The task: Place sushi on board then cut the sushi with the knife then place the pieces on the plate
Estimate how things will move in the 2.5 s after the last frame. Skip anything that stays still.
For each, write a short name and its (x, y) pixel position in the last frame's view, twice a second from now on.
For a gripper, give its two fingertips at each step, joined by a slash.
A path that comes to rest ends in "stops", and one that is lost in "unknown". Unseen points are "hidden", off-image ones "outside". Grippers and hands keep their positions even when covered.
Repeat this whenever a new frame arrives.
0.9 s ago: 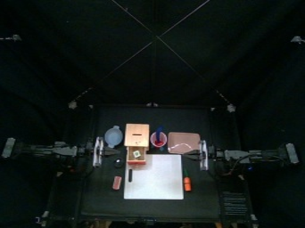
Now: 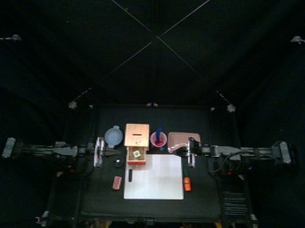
right gripper: (172, 151)/(172, 153) (151, 151)/(151, 153) (134, 149)/(134, 155) (126, 150)/(127, 161) (125, 156)/(125, 166) (123, 158)/(123, 167)

